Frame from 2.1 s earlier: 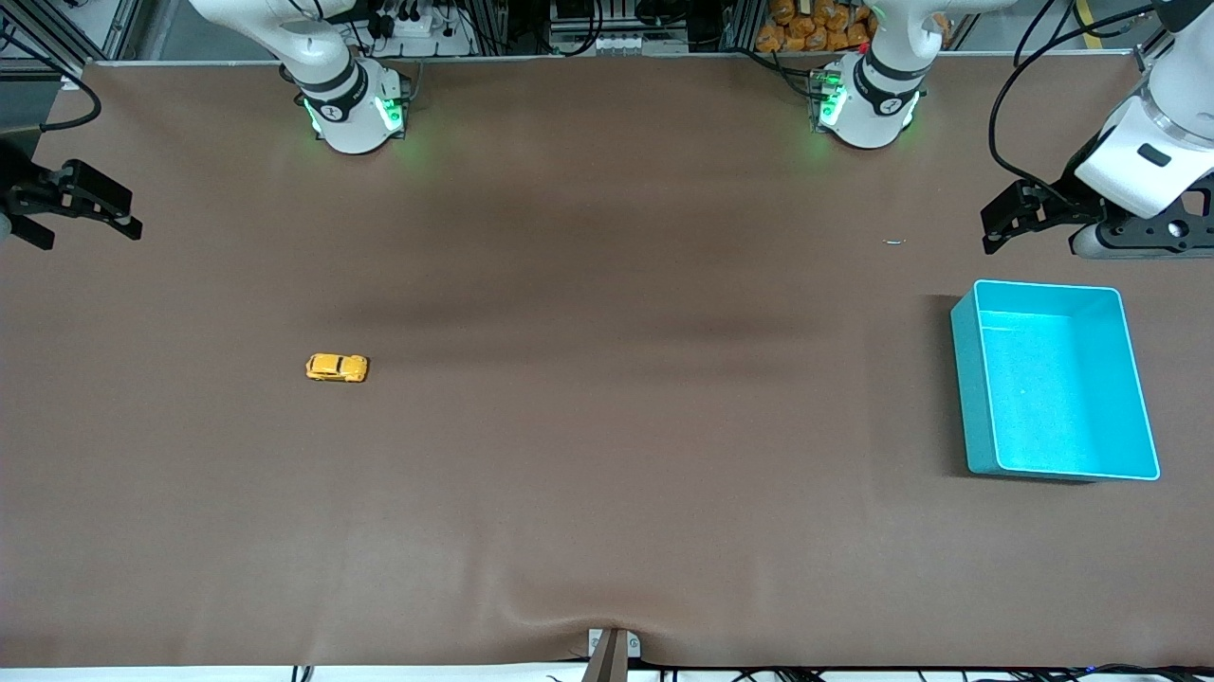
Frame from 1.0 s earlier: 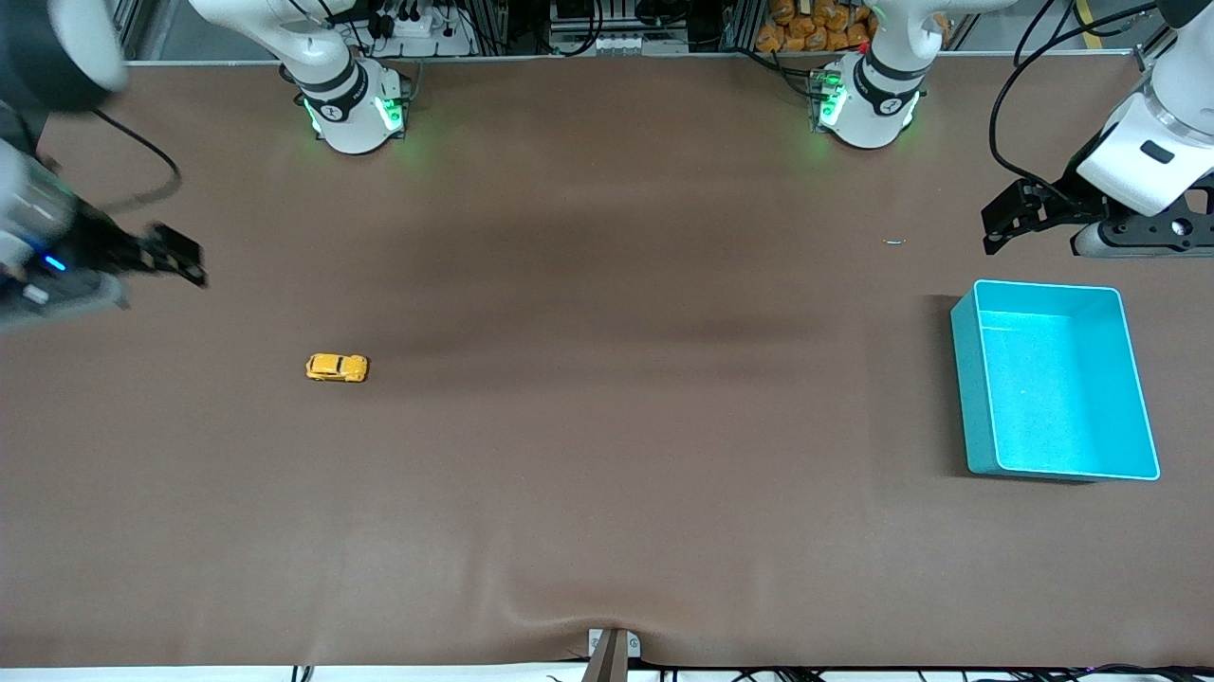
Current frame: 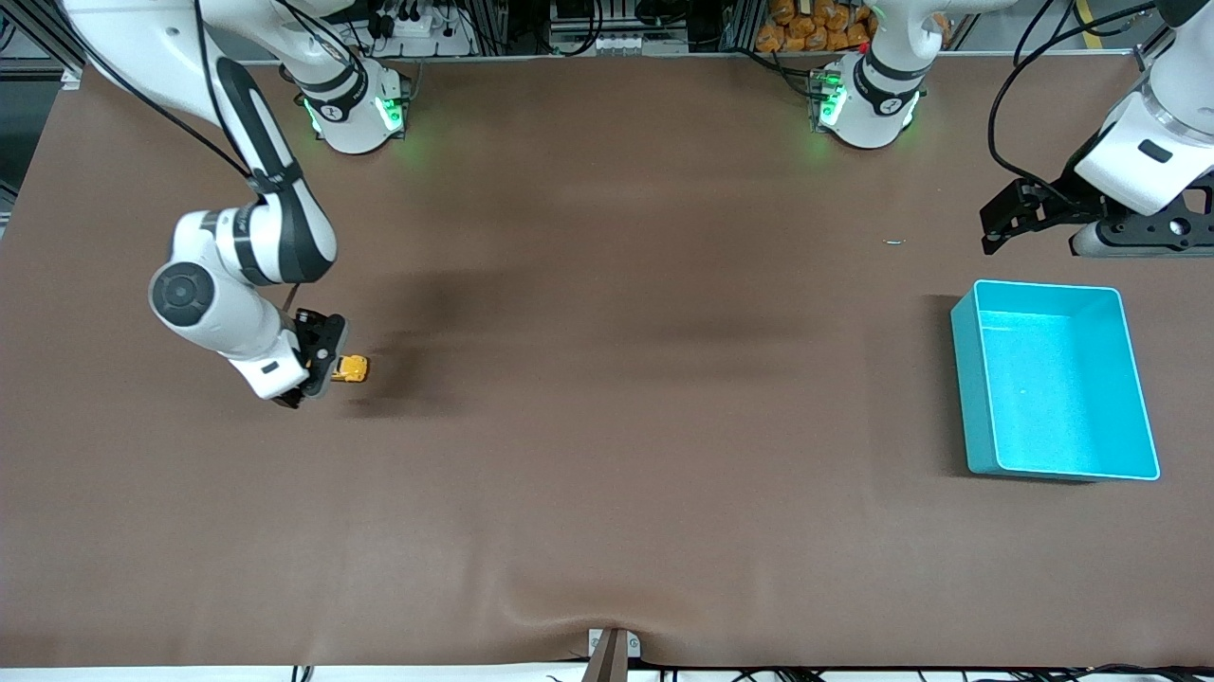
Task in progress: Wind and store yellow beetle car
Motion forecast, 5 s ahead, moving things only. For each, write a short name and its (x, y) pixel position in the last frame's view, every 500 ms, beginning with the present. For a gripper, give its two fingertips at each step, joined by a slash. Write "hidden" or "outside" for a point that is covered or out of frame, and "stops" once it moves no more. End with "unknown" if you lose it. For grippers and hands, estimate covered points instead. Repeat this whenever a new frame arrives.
yellow beetle toy car: (336, 368) (336, 368) (336, 368) (336, 369) (336, 369) (333, 369) (323, 370) (308, 371) (294, 371) (277, 371) (260, 371)
robot's right gripper: (309, 394)/(327, 345) (324, 398)/(334, 350) (329, 392)/(336, 348) (333, 383)/(337, 355) (335, 379)/(337, 358) (334, 379)/(336, 359) (325, 379)/(327, 359) (311, 380)/(313, 360) (291, 380)/(294, 360) (274, 380)/(276, 360) (254, 380)/(256, 360)

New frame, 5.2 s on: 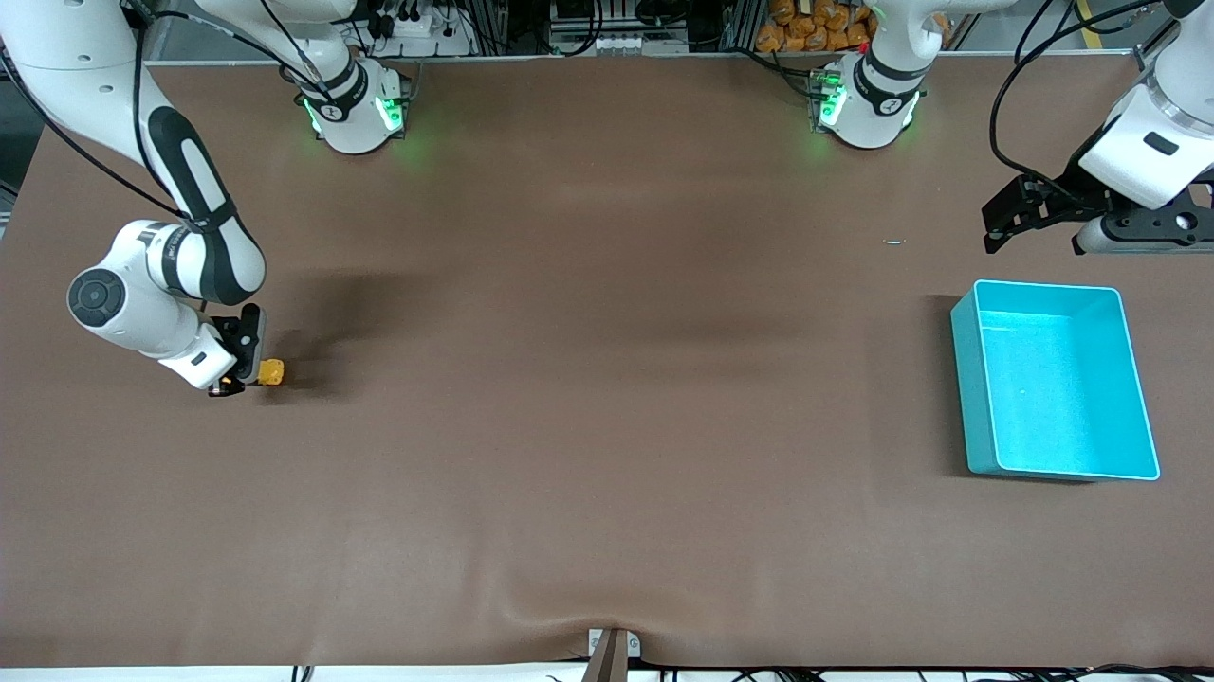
yellow beetle toy car: (254, 371) (248, 371) (245, 371) (243, 371) (248, 371) (335, 375) (564, 379) (807, 367) (911, 357) (922, 356) (922, 356)
robot's left gripper: (991, 247)/(1071, 248) (991, 247)/(1071, 248) (991, 247)/(1072, 248) (992, 247)/(1072, 248) (992, 247)/(1072, 248) (992, 247)/(1072, 248) (992, 247)/(1073, 248) (993, 247)/(1073, 248) (994, 247)/(1074, 248) (993, 250)/(1073, 250) (987, 276)/(1062, 272)
robot's right gripper: (250, 381)/(253, 361) (244, 381)/(247, 361) (241, 381)/(244, 361) (239, 381)/(242, 360) (238, 382)/(242, 360) (231, 393)/(234, 360) (214, 396)/(219, 362) (192, 400)/(198, 364) (142, 420)/(155, 380) (55, 417)/(107, 357) (61, 349)/(121, 305)

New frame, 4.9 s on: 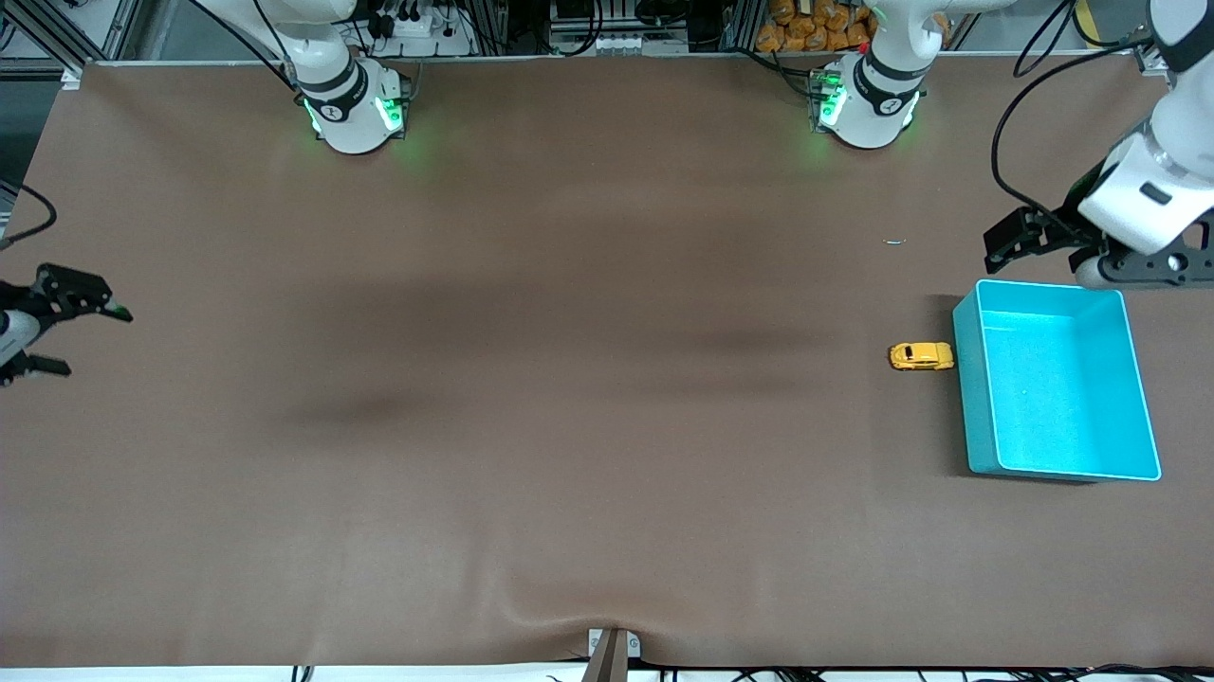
yellow beetle toy car: (922, 356) (922, 356) (922, 356) (922, 356) (922, 356) (922, 356) (922, 356) (921, 358) (920, 365) (942, 376) (1003, 384)
robot's left gripper: (991, 267)/(1068, 266) (961, 297)/(1021, 271) (938, 306)/(984, 273) (930, 323)/(955, 281) (940, 347)/(946, 301) (934, 365)/(932, 319) (928, 374)/(925, 328) (923, 371)/(921, 342) (911, 376)/(910, 354) (940, 390)/(942, 365) (1008, 395)/(1019, 373)
robot's right gripper: (69, 367)/(126, 317) (15, 307)/(85, 281) outside/(78, 260) (43, 258)/(118, 253) (38, 251)/(116, 247) (43, 254)/(123, 246) (43, 247)/(123, 239) stops

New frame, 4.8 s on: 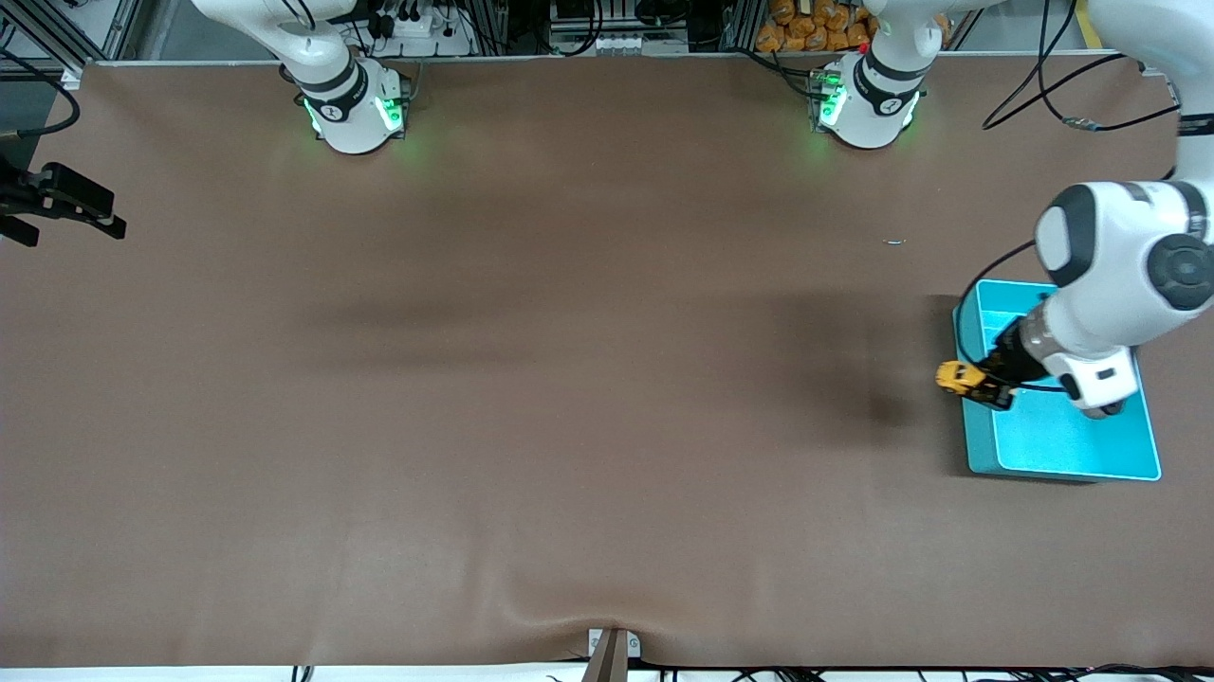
yellow beetle toy car: (973, 383) (1043, 386) (1069, 384) (1076, 379) (1053, 380) (1035, 387) stops
robot's left gripper: (971, 394)/(978, 370) (1031, 394)/(1048, 376) (1057, 383)/(1083, 374) (1063, 374)/(1091, 373) (1039, 377)/(1065, 378) (1023, 382)/(1048, 383) (1016, 382)/(1058, 384) (1035, 391)/(1091, 393) (1056, 373)/(1120, 374) (1000, 331)/(1070, 331) (984, 265)/(1058, 266)

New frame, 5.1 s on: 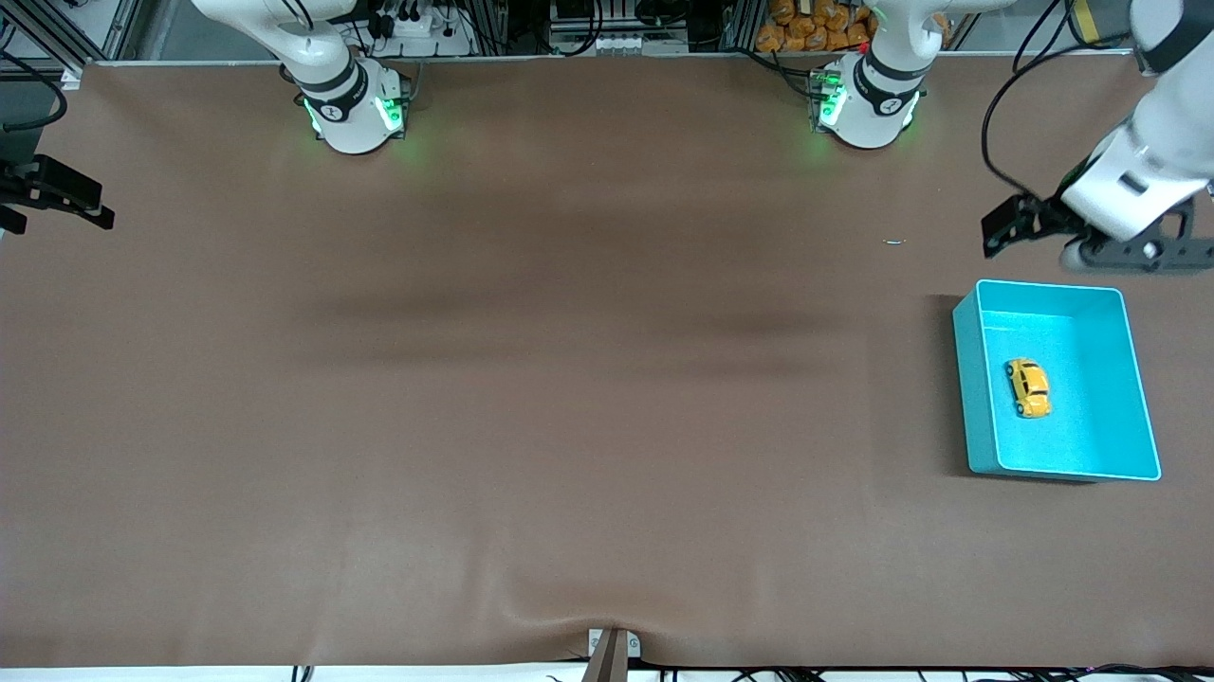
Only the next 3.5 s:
robot's left gripper: (989, 252)/(1063, 254) (953, 215)/(1029, 215) (978, 200)/(1058, 206) (983, 199)/(1062, 205) (990, 221)/(1069, 226) (1005, 264)/(1085, 267) (966, 257)/(1045, 255) (983, 254)/(1064, 257)

